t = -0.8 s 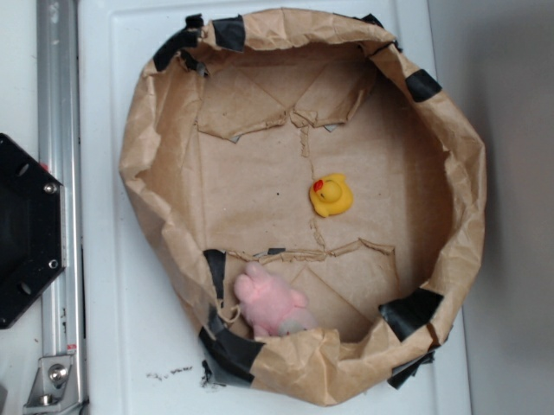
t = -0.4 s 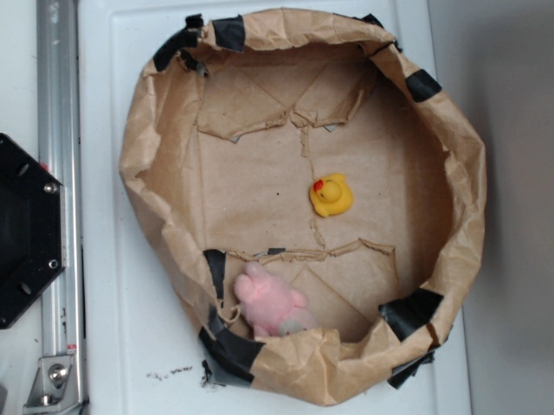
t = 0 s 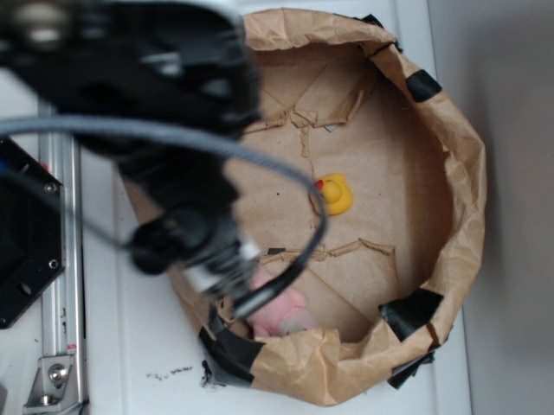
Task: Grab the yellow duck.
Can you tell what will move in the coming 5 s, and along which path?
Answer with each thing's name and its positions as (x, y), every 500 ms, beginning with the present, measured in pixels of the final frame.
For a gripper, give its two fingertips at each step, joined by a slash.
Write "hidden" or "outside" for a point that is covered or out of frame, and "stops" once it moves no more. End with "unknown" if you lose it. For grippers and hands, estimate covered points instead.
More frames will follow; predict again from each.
yellow rubber duck: (332, 195) (332, 195) (332, 195) (332, 195) (332, 195) (332, 195) hidden hidden (313, 207) hidden hidden
black robot gripper: (244, 278)/(197, 177) (314, 224)/(264, 127) (357, 192)/(305, 97) (356, 196)/(304, 100) (351, 200)/(300, 104) (355, 202)/(307, 108) (346, 225)/(303, 130) (361, 225)/(319, 130) (369, 239)/(331, 141) (367, 259)/(329, 155) (362, 261)/(320, 149)

